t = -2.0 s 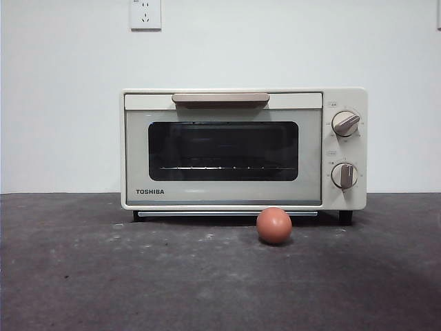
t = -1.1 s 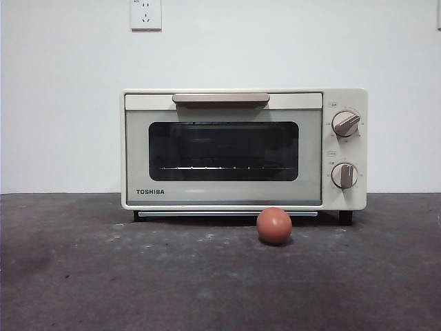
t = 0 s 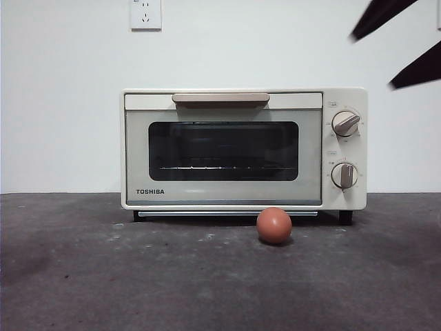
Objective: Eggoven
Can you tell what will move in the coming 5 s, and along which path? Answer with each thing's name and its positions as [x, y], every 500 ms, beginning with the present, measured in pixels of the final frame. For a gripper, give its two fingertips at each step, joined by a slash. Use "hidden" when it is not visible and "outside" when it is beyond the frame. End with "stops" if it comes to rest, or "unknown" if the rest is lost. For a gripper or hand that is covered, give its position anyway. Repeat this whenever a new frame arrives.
brown egg: [274, 226] [274, 226] [274, 226] [274, 226] [277, 226] [284, 201] [315, 106] [352, 11] hidden hidden hidden
left gripper: outside outside outside outside outside outside [49, 24]/[54, 17] [150, 42]/[153, 37] [200, 83]/[203, 79] [211, 96]/[215, 93] [236, 103]/[241, 99]
right gripper: [352, 39]/[390, 86] [256, 155]/[304, 166] [245, 209]/[293, 212] [244, 231]/[291, 231] [253, 234]/[291, 231] [259, 209]/[298, 207] [286, 113]/[326, 118] [317, 19]/[357, 34] outside outside outside

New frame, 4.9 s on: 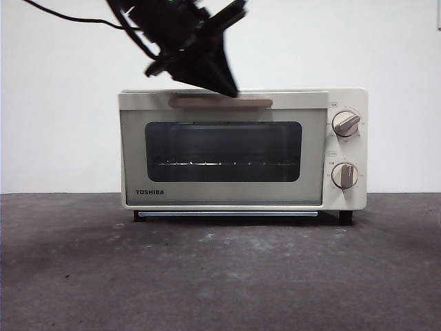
brown egg: hidden hidden [327, 46] [285, 116] [282, 147] [272, 158] [269, 159] [278, 161] stops
oven door with glass window: [223, 148] [222, 200] [221, 219] stops
left gripper: [234, 98]/[238, 94] [256, 139]/[263, 135] [208, 40]/[214, 38] outside outside outside outside outside outside outside [73, 107]/[78, 101]
right gripper: outside outside [294, 55]/[336, 62] [258, 120]/[298, 125] [259, 151]/[295, 155] [250, 161]/[285, 163] [248, 163]/[282, 166] [248, 163]/[287, 166] [250, 157]/[285, 161] [264, 90]/[297, 100] [286, 19]/[321, 34]

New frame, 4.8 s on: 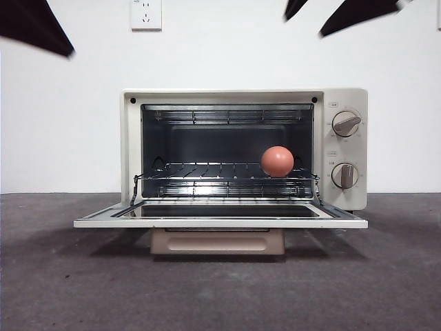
brown egg: [278, 161] [278, 161] [278, 161] [277, 151] [270, 155] stops
oven door with glass window: [221, 219] [221, 219] [221, 219] [222, 183] [224, 148] stops
left gripper: [69, 57]/[74, 52] [81, 191]/[85, 186] [99, 240]/[103, 235] [117, 206]/[120, 200] [136, 128]/[137, 123] [113, 90]/[116, 84] [90, 51]/[93, 44] [60, 14]/[63, 7] [53, 16]/[57, 8] [52, 14]/[56, 6] outside
right gripper: [286, 19]/[321, 34] outside outside outside outside outside outside [354, 29]/[359, 37] [353, 39]/[358, 47] stops

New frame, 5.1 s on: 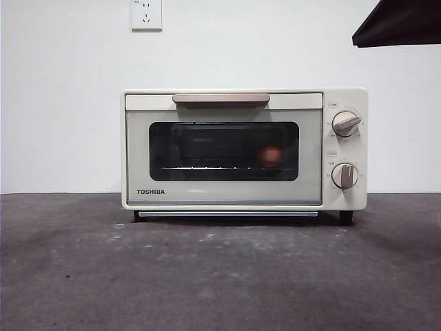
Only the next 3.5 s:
right gripper: [353, 39]/[358, 47] [353, 39]/[358, 47] [353, 39]/[358, 47] [353, 39]/[358, 47] [353, 39]/[358, 47] [389, 12]/[394, 20] outside outside

